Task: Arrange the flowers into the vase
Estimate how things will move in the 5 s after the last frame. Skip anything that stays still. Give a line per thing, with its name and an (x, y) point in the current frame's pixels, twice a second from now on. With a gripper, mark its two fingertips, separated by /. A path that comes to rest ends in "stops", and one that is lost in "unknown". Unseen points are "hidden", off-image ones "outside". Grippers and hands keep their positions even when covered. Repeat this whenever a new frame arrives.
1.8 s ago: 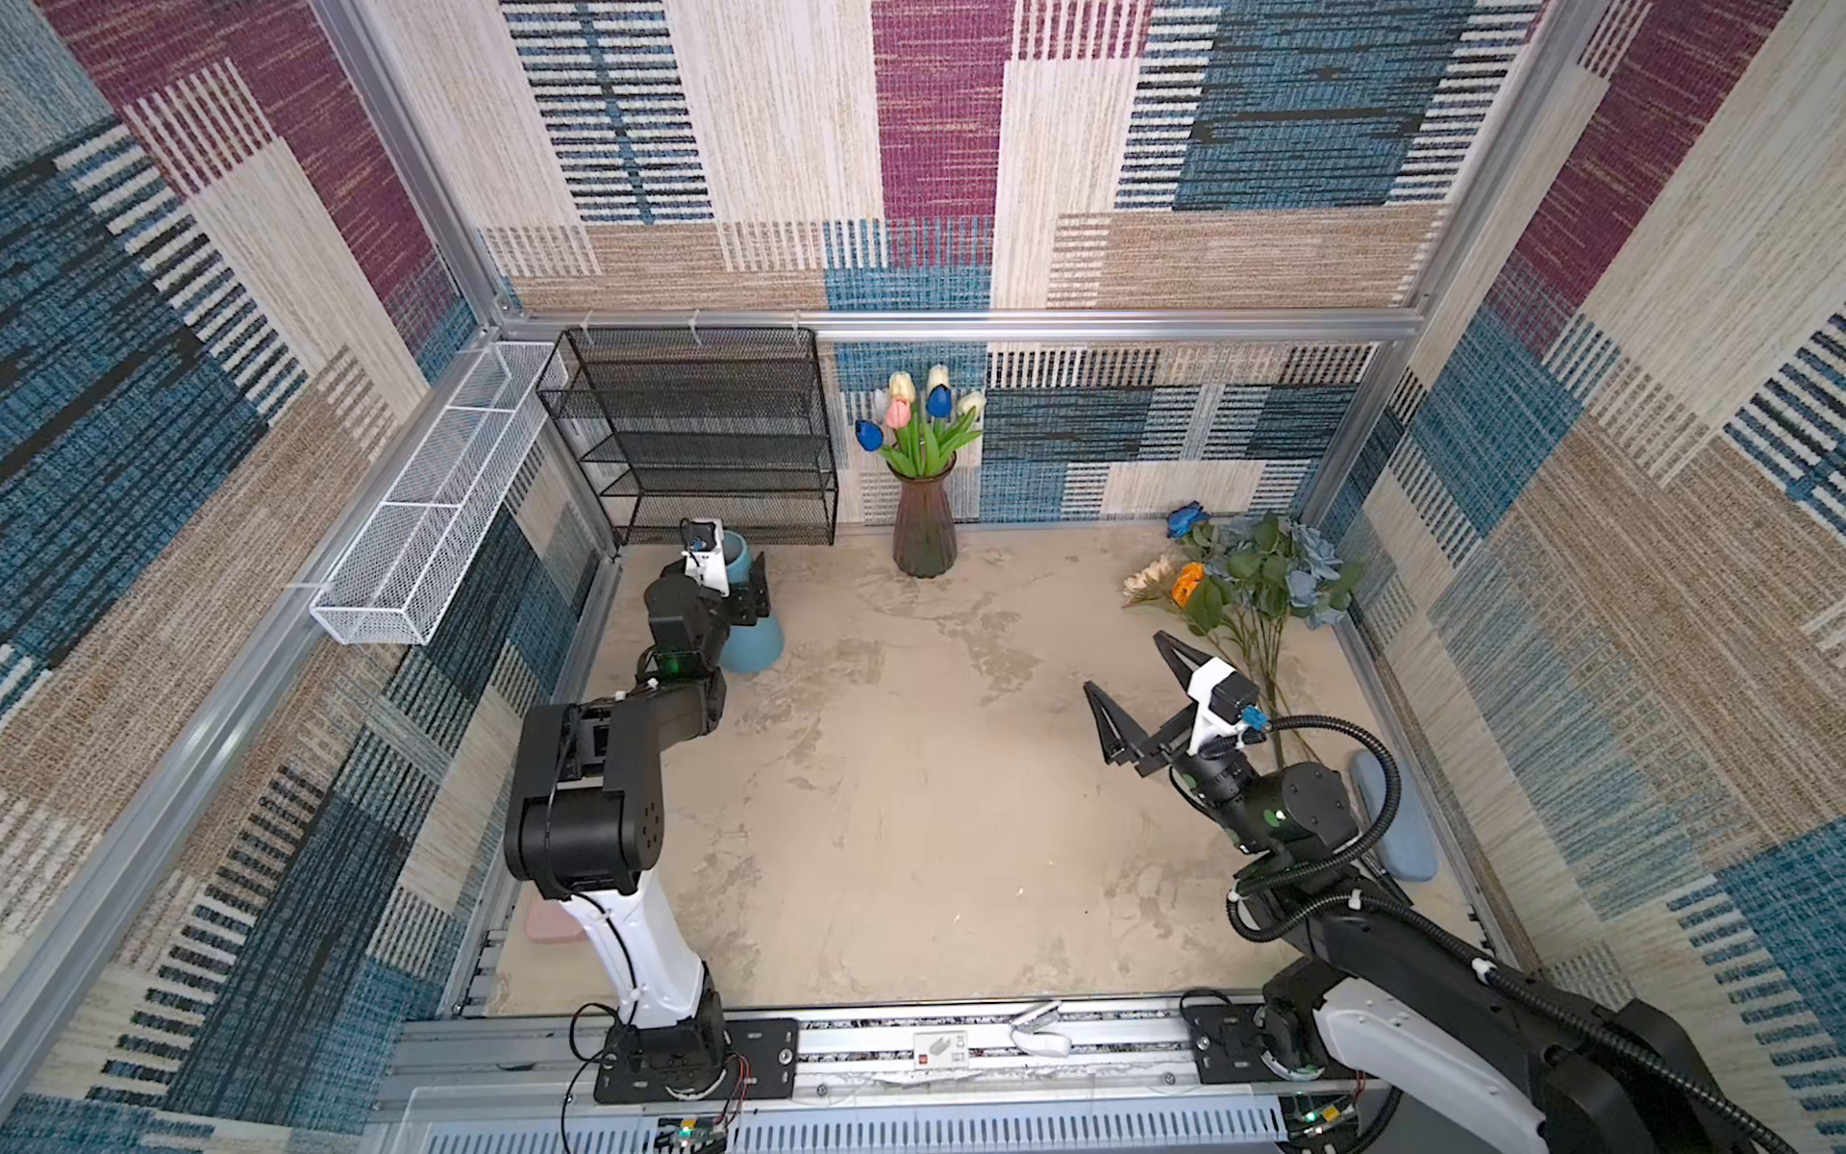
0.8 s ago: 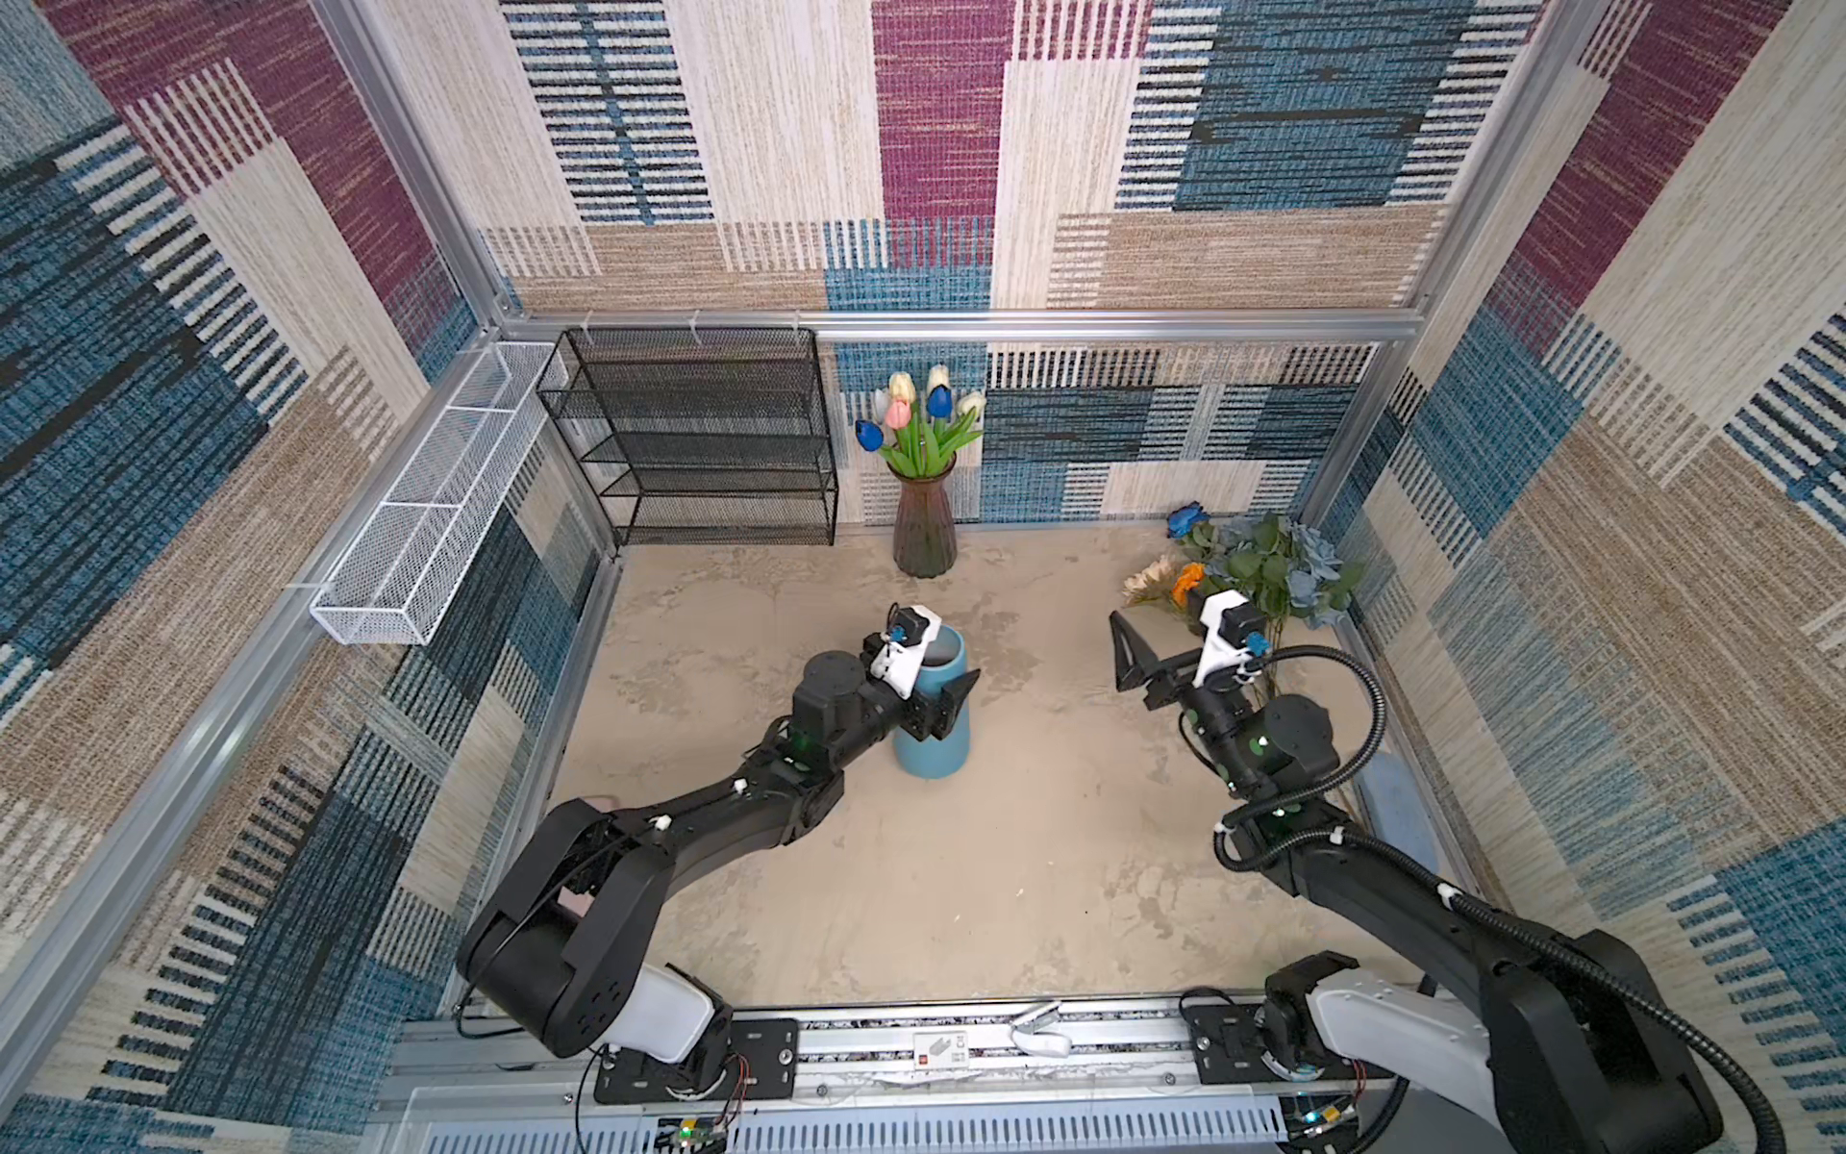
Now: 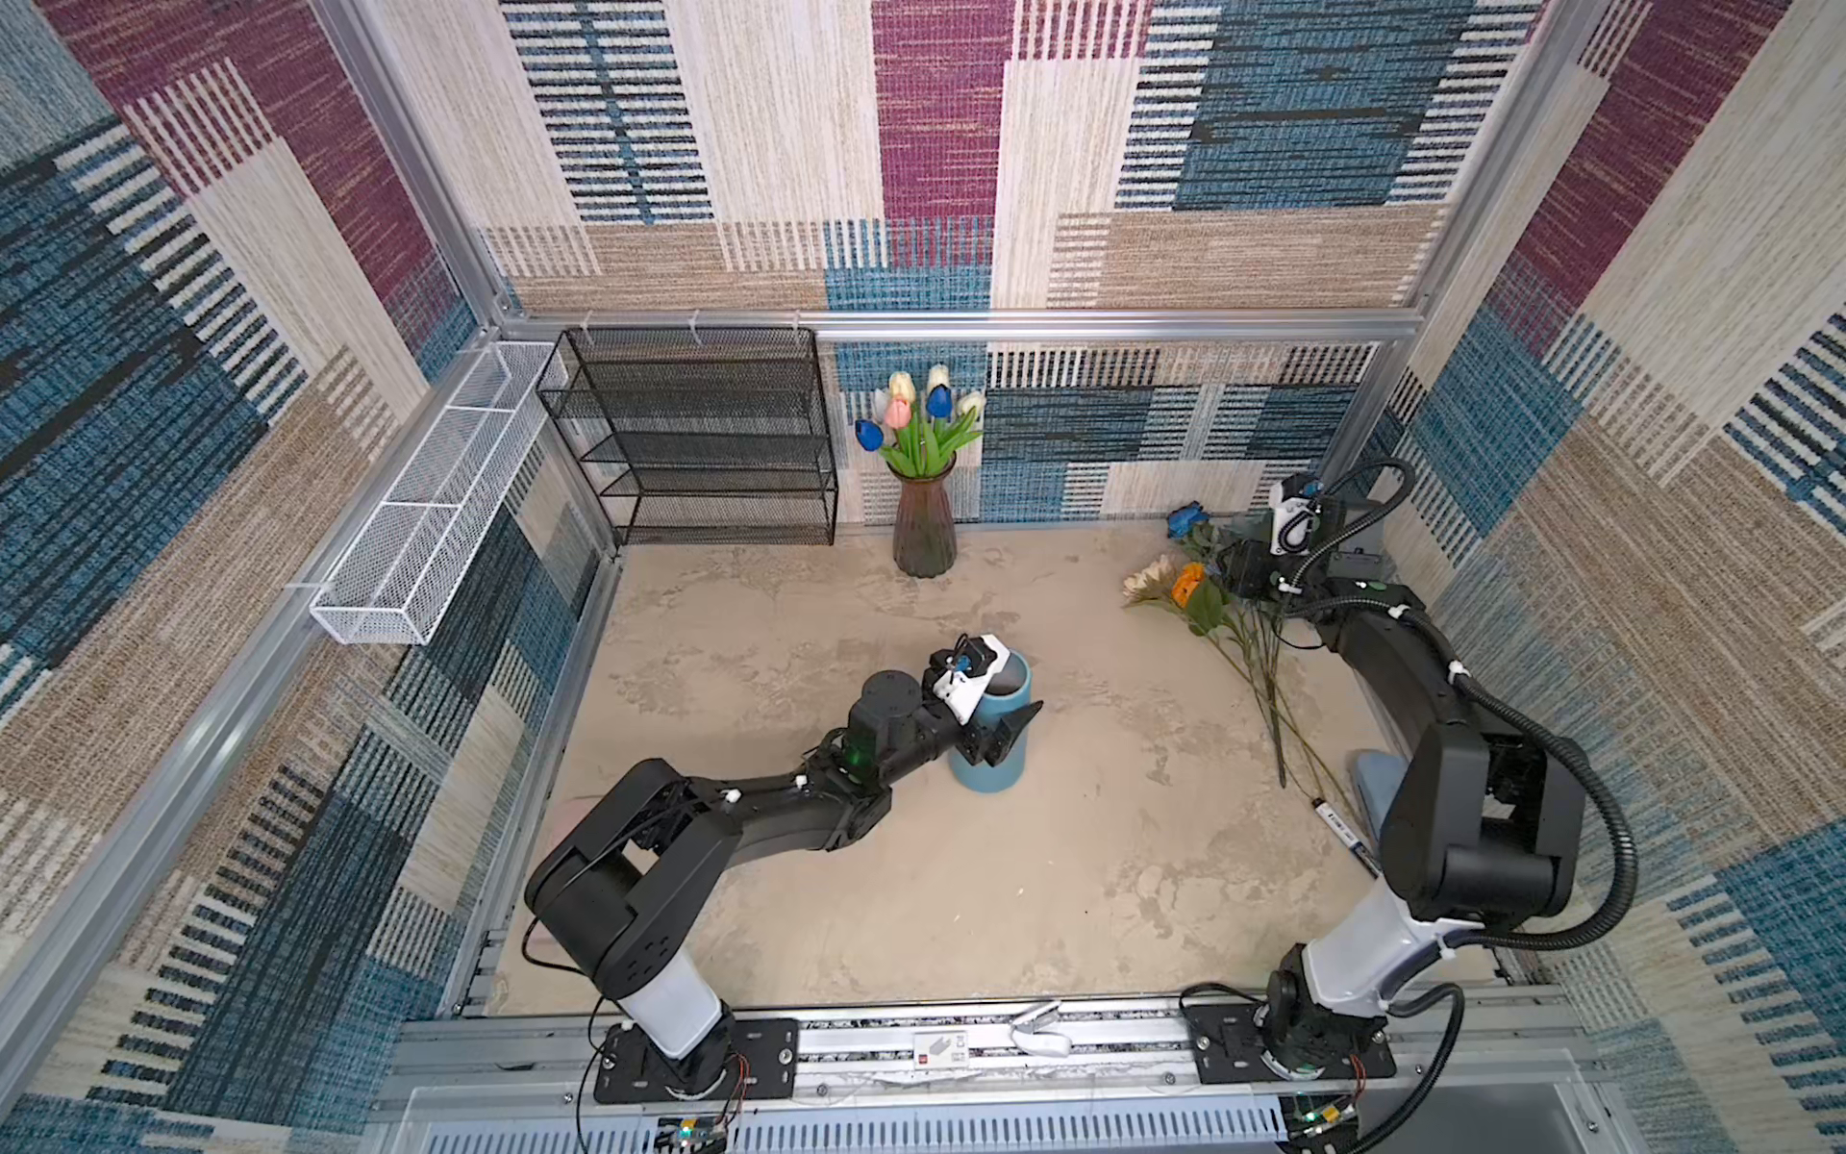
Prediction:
cream sunflower: (1211, 652) (1211, 652) (1211, 652) (1204, 648) (1199, 639) (1189, 623) (1172, 586) (1140, 463) (1116, 312) (1030, 358) (981, 447)
robot's left gripper: (996, 655)/(1040, 703) (996, 632)/(1047, 691) (972, 610)/(1028, 680) (941, 653)/(997, 721) (924, 665)/(983, 730) (921, 668)/(980, 732) (913, 672)/(974, 733) (895, 680)/(960, 737) (906, 678)/(969, 736) (907, 684)/(969, 742) (901, 693)/(963, 748)
robot's right gripper: (1217, 556)/(1255, 562) (1202, 611)/(1241, 607) (1206, 648)/(1233, 644) (1199, 628)/(1210, 626) (1188, 640)/(1212, 634) (1186, 638)/(1187, 637) (1161, 592)/(1163, 592) (1120, 491)/(1123, 490) (1091, 375)/(1092, 372) (1020, 426)/(1021, 423) (982, 492)/(983, 489)

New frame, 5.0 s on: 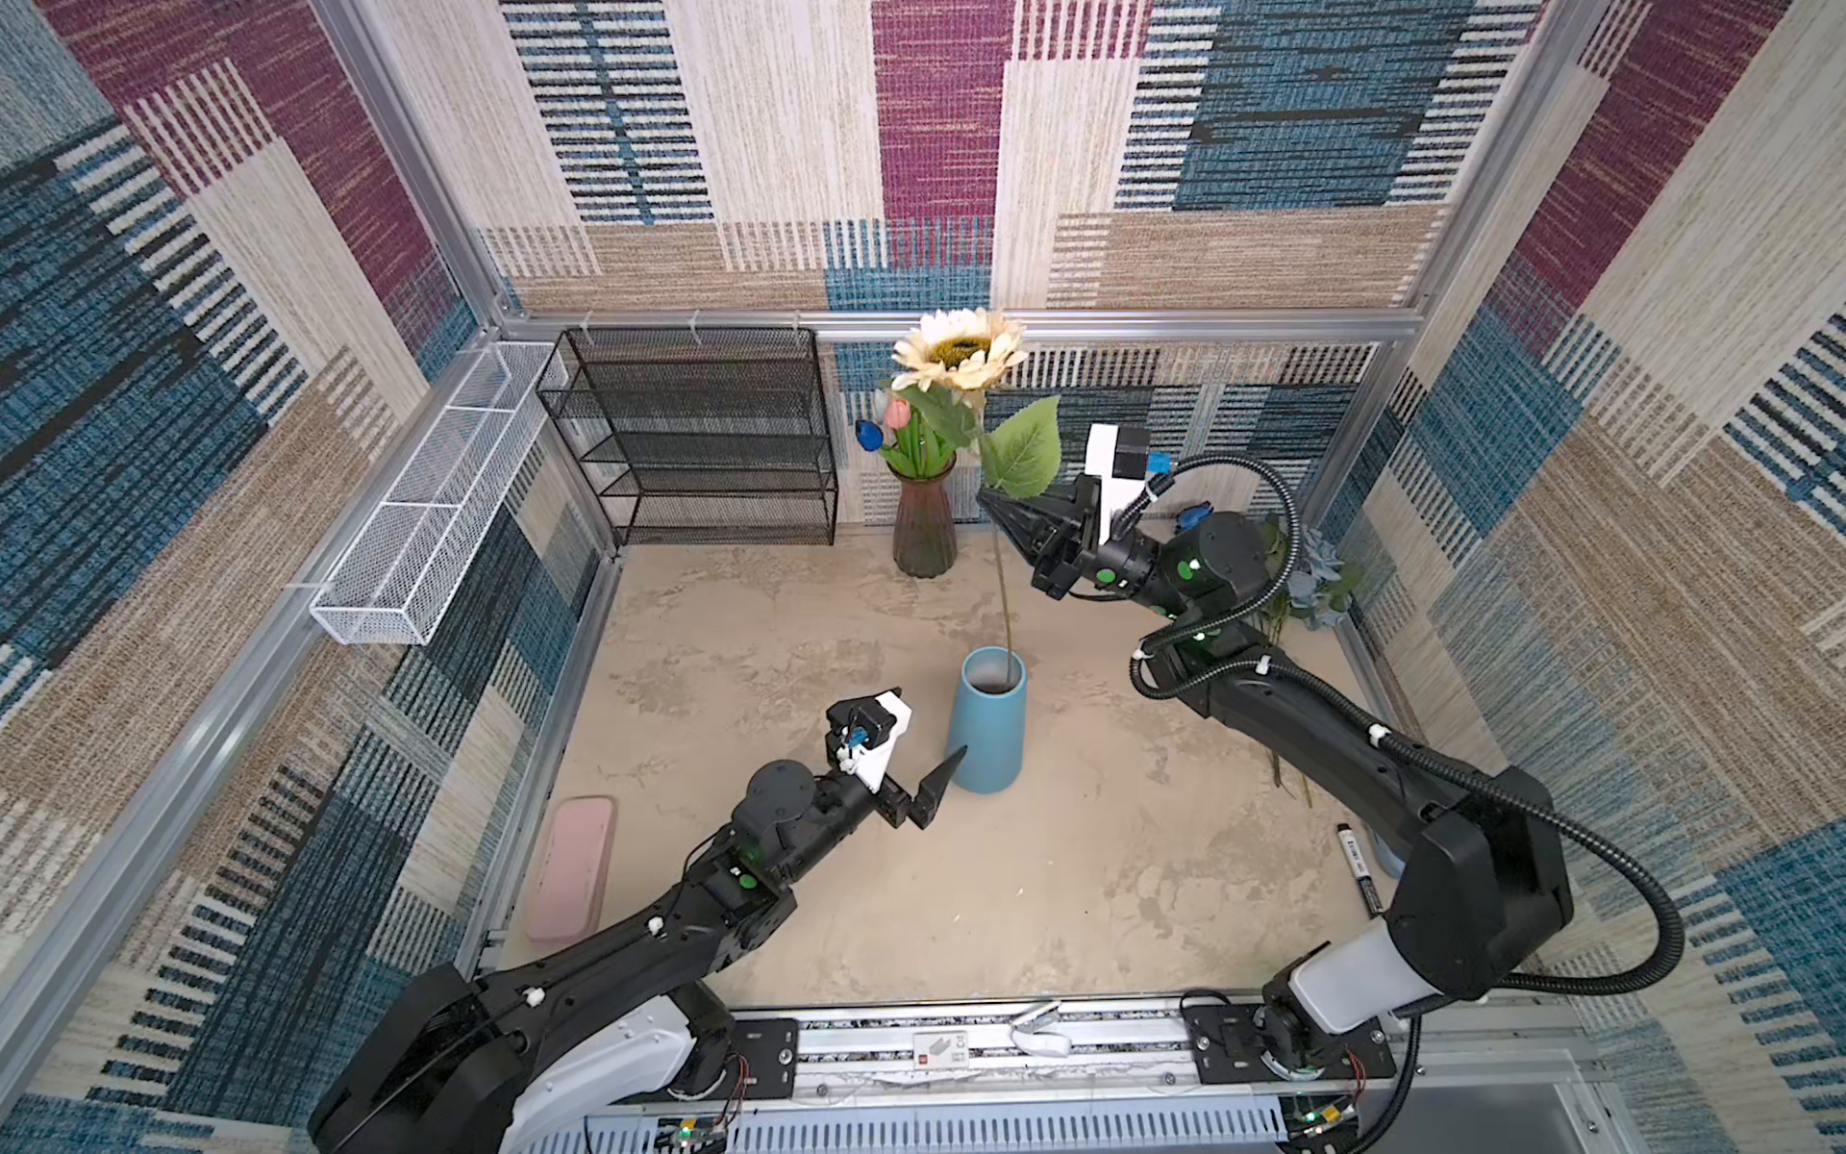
cream sunflower: (981, 447) (950, 552) (954, 568) (952, 565) (936, 557) stops
orange flower: (1217, 623) (1217, 623) (1217, 623) (1217, 623) (1217, 623) (1217, 623) (1217, 623) (1216, 623) (1197, 613) (1167, 554) (1119, 459)
robot's right gripper: (982, 492)/(983, 489) (961, 602)/(962, 599) (966, 605)/(978, 575) (960, 622)/(981, 580) (967, 634)/(992, 588) (1167, 504)/(1204, 501) (1234, 621)/(1256, 624) (1231, 653)/(1250, 656) (1208, 642)/(1211, 643) (1180, 589)/(1182, 589) (1133, 499)/(1134, 498)

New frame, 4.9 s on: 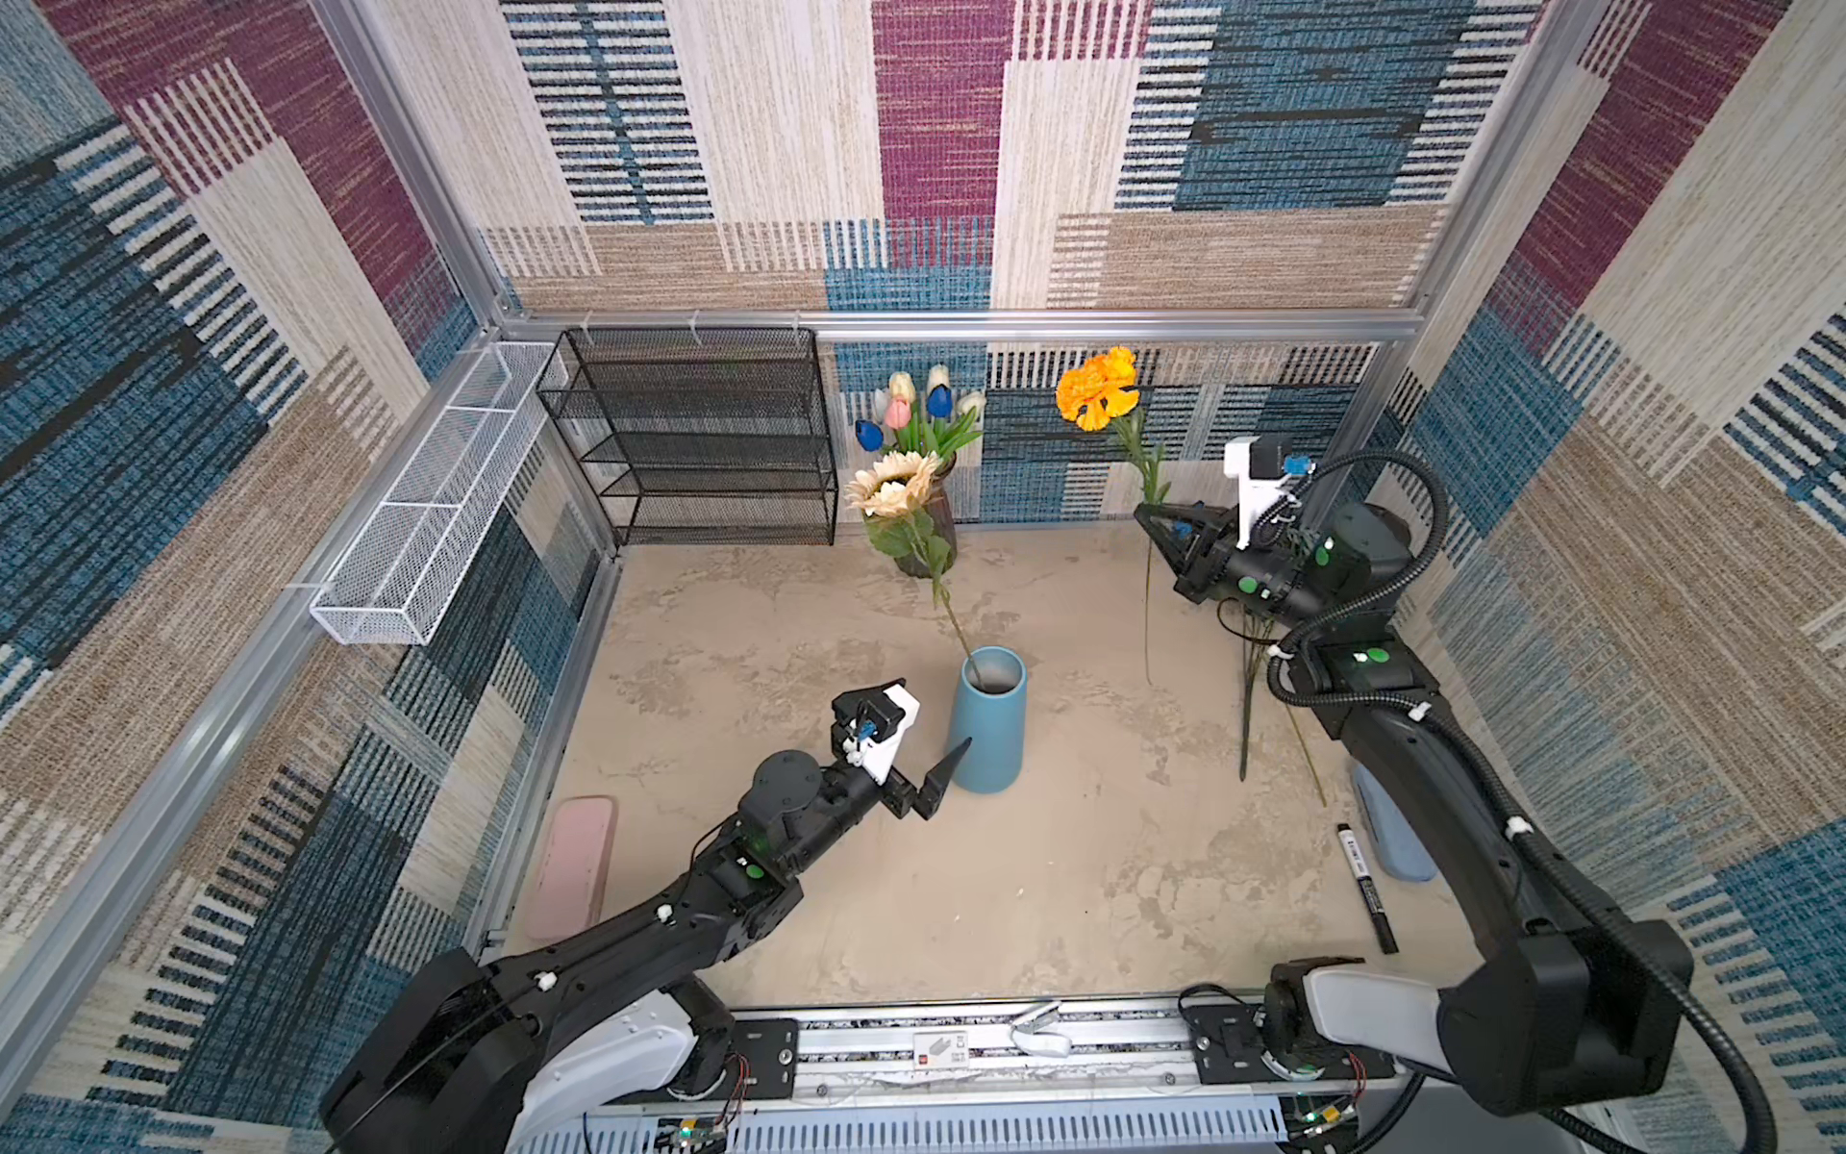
orange flower: (1125, 462) (1084, 439) (1039, 467) (984, 532) (975, 582) (980, 602) stops
dark blue rose: (1240, 615) (1240, 615) (1240, 615) (1240, 615) (1240, 615) (1240, 615) (1240, 615) (1240, 615) (1240, 615) (1234, 591) (1162, 602)
pale blue rose bunch: (1275, 612) (1275, 612) (1275, 612) (1275, 612) (1275, 612) (1275, 612) (1275, 612) (1275, 612) (1271, 609) (1252, 598) (1183, 594)
robot's right gripper: (1140, 510)/(1141, 509) (1071, 487)/(1071, 485) (1031, 515)/(1032, 513) (997, 579)/(998, 577) (999, 602)/(1010, 585) (1081, 542)/(1110, 523) (1196, 561)/(1227, 567) (1249, 621)/(1279, 623) (1246, 638)/(1257, 638) (1247, 615)/(1249, 615) (1206, 595)/(1210, 595)

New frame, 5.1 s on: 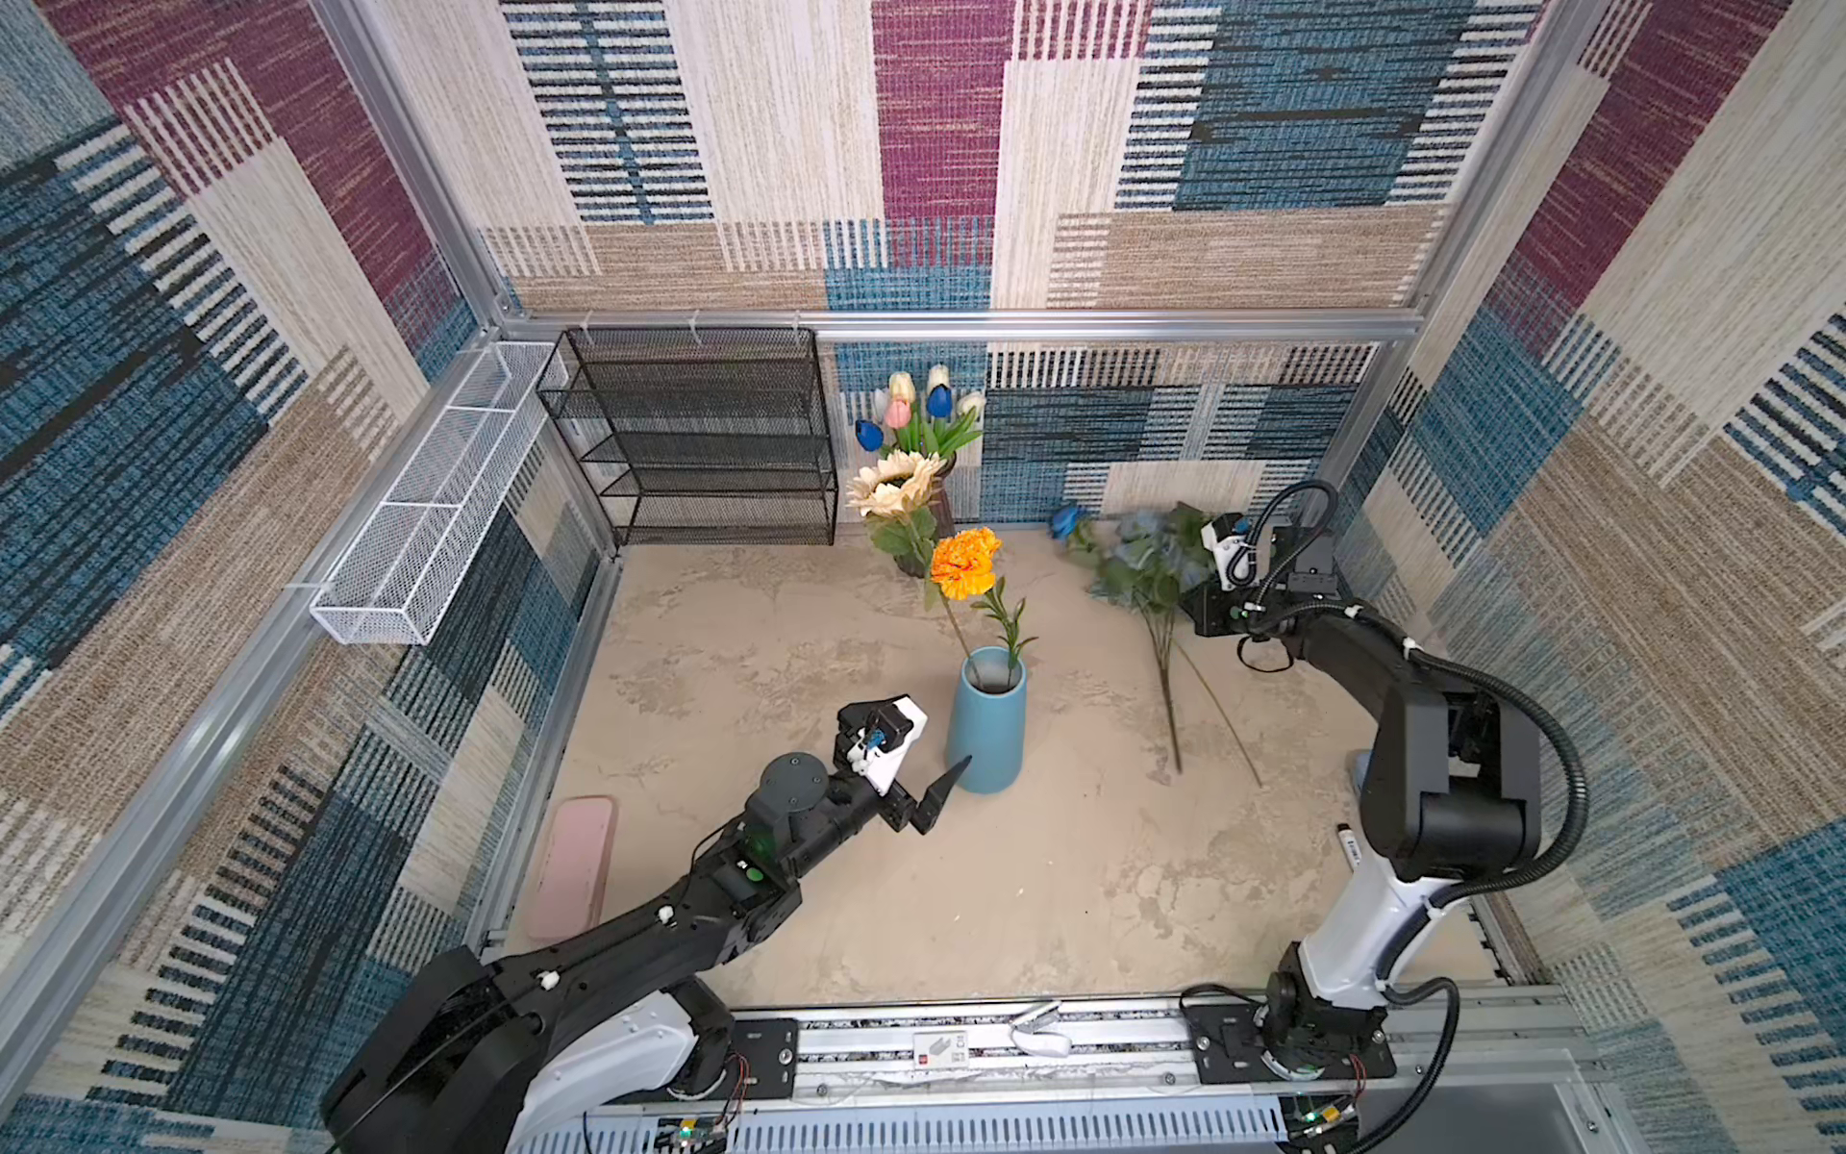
dark blue rose: (1136, 609) (1114, 618) (1096, 627) (1094, 631) (1092, 624) (1073, 595) (1075, 498) (1124, 336) (1166, 252) (1094, 305) (1004, 404)
pale blue rose bunch: (1159, 594) (1139, 601) (1123, 606) stops
robot's right gripper: (1183, 601)/(1189, 600) (1137, 617)/(1153, 616) (1094, 661)/(1120, 657) (1091, 653)/(1105, 650) (1092, 655)/(1094, 654) (1067, 626)/(1069, 626) (1085, 554)/(1087, 554) (1119, 493)/(1120, 492) (1100, 480)/(1100, 477) (1029, 488)/(1030, 485) (999, 544)/(999, 542)

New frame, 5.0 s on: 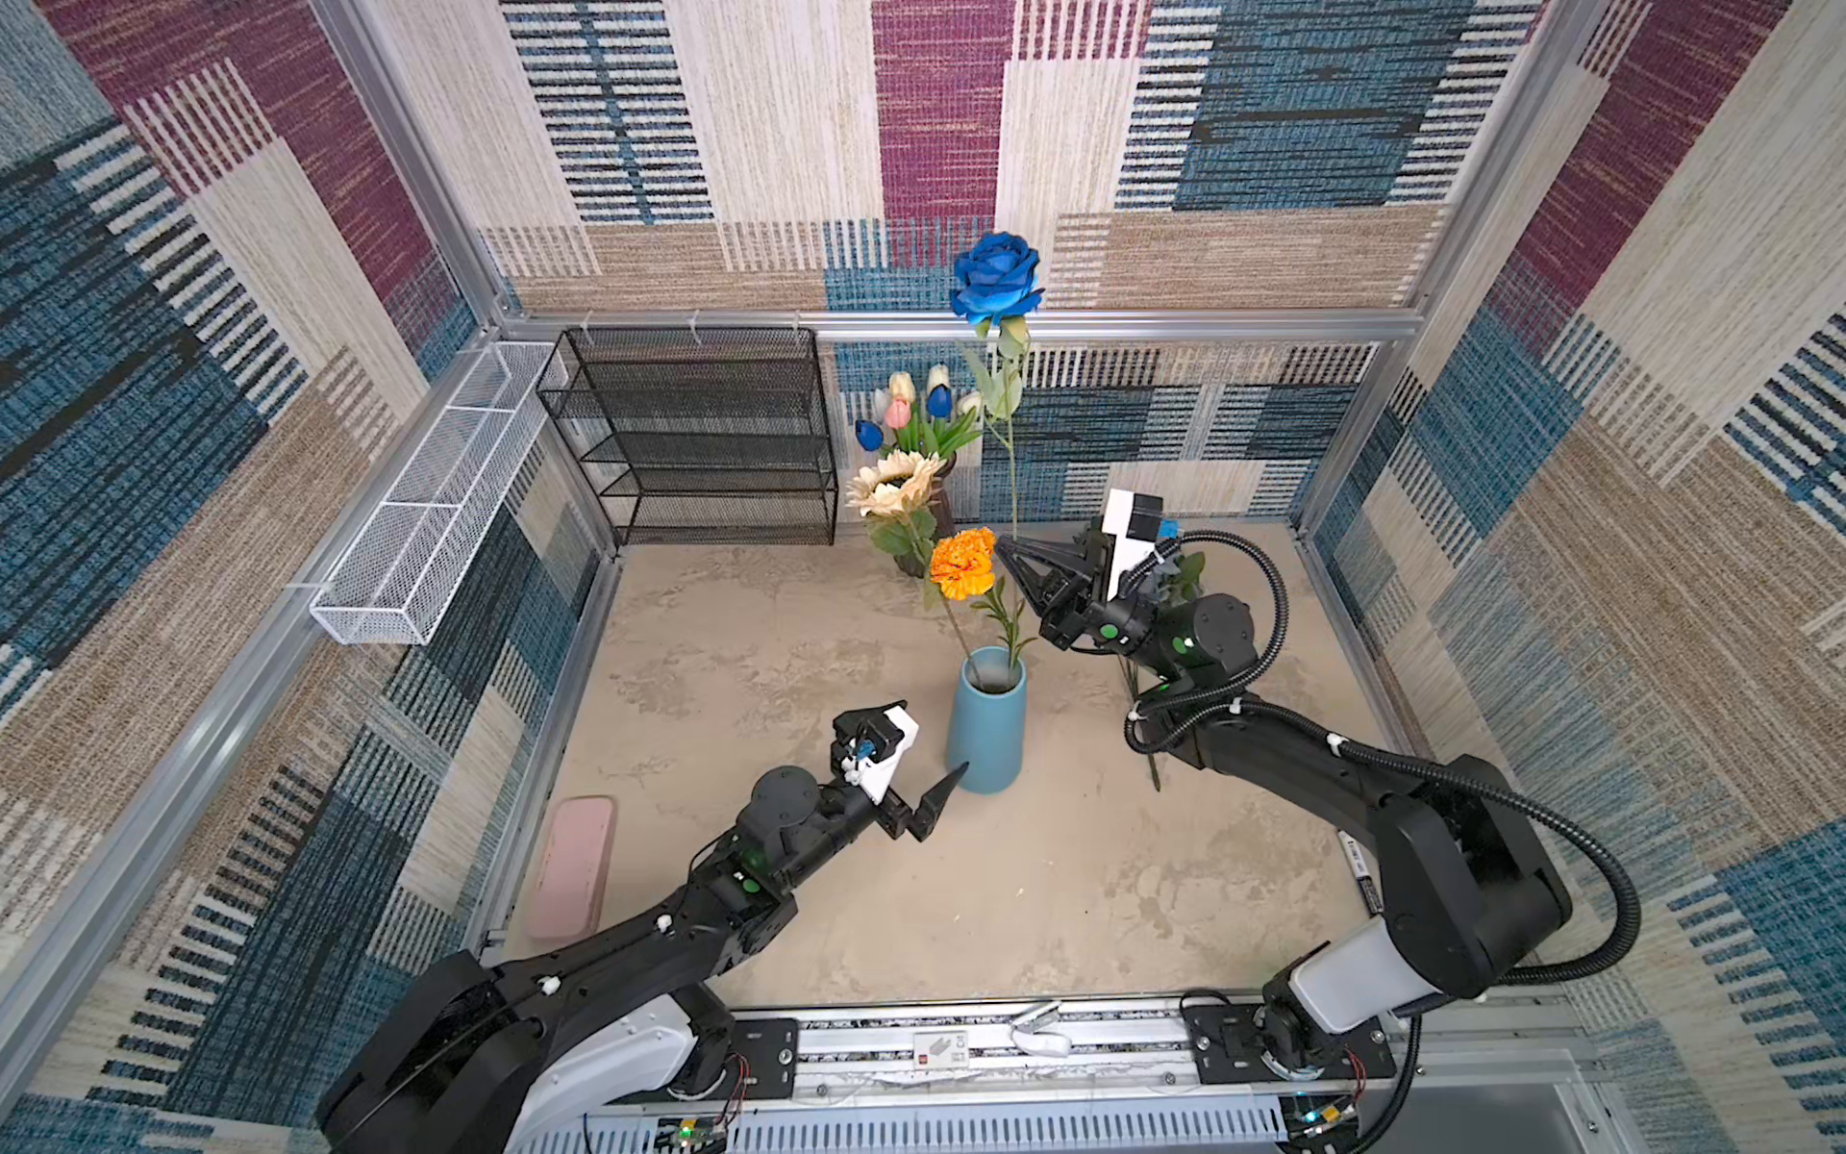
dark blue rose: (1004, 404) (1008, 454) (1008, 498) (1002, 495) (992, 493) stops
pale blue rose bunch: (1119, 603) (1119, 603) (1119, 603) (1119, 603) (1119, 603) (1121, 602) (1138, 574) (1177, 464) (1149, 445) (1079, 475) (1048, 496)
robot's left gripper: (906, 706)/(965, 765) (907, 706)/(965, 764) (907, 701)/(966, 759) (923, 700)/(977, 772) (929, 735)/(975, 810) (929, 737)/(975, 811) (923, 731)/(972, 805) (920, 718)/(971, 794) stops
robot's right gripper: (999, 544)/(999, 542) (1005, 566)/(1013, 552) (1027, 575)/(1047, 553) (1098, 535)/(1140, 530) (1107, 642)/(1144, 645) (1116, 666)/(1142, 669) (1127, 654)/(1129, 654) (1148, 545)/(1150, 545) (1072, 543)/(1072, 540) (1017, 564)/(1018, 562) (1006, 578)/(1007, 575)

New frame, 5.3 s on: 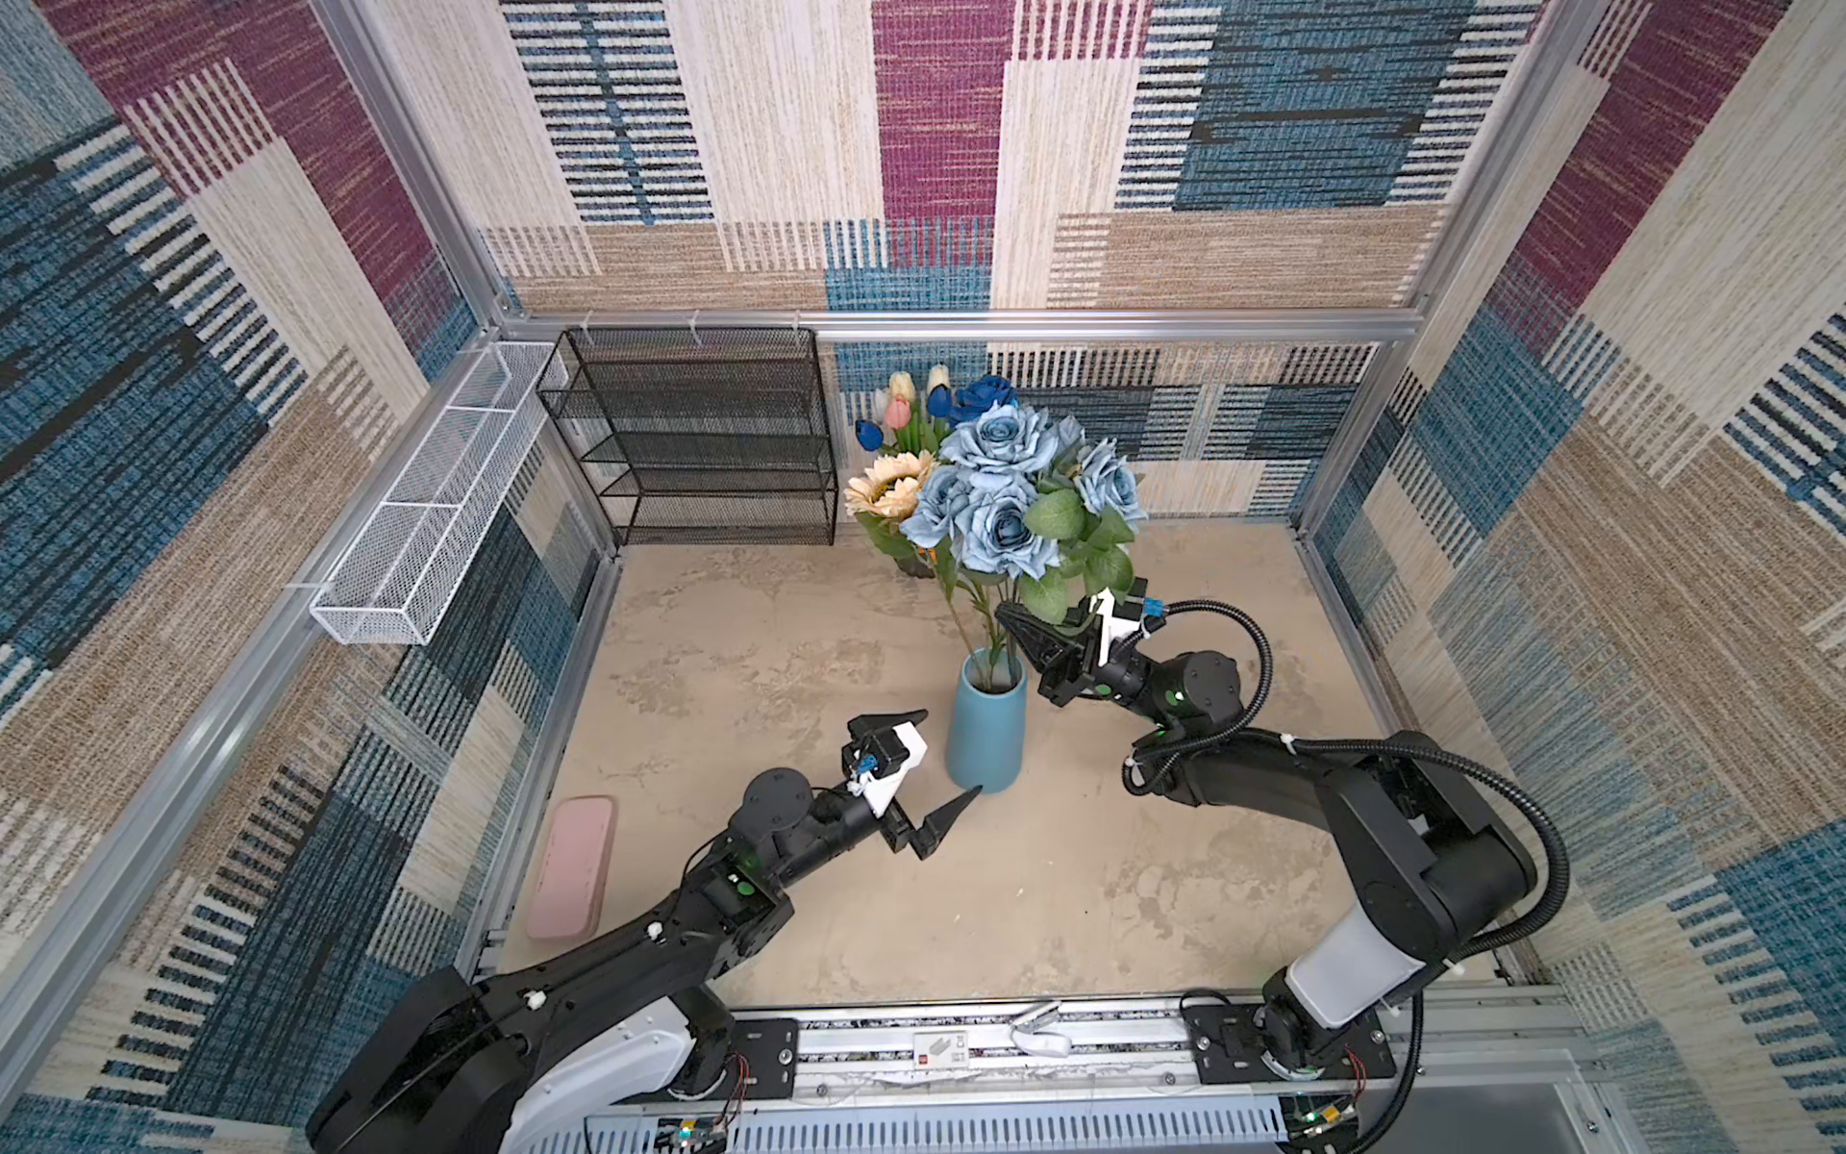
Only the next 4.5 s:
blue vase: (987, 721) (987, 721) (987, 721) (987, 721) (987, 721) (999, 693) (1044, 617) (1075, 563) (1081, 549) (1082, 545)
cream sunflower: (920, 554) (920, 554) (934, 545) (934, 545) (934, 545) (953, 511) (1040, 440) (1099, 395) (1123, 381) (1134, 378)
orange flower: (975, 591) (975, 591) (975, 591) (975, 591) (975, 591) (983, 559) (1056, 486) (1108, 440) (1126, 430) (1134, 427)
dark blue rose: (987, 493) (987, 493) (987, 493) (985, 492) (984, 491) (990, 462) (1073, 400) (1133, 360) (1164, 355) (1183, 358)
pale blue rose bunch: (1024, 531) (1012, 638) (981, 635) (981, 633) (981, 632) (991, 597) (1039, 521) (1068, 468) (1074, 447) (1073, 439)
robot's left gripper: (928, 715)/(978, 788) (930, 717)/(980, 788) (921, 712)/(974, 780) (921, 710)/(976, 777) (916, 711)/(971, 776) (906, 703)/(964, 764) (896, 696)/(957, 753) stops
robot's right gripper: (999, 611)/(1000, 608) (1004, 669)/(1023, 628) (1032, 710)/(1064, 656) (1010, 725)/(1045, 668) (968, 713)/(1000, 655) (964, 695)/(990, 646) (1029, 571)/(1068, 537) (1054, 529)/(1100, 507) (1064, 506)/(1113, 490) (1064, 499)/(1125, 477)

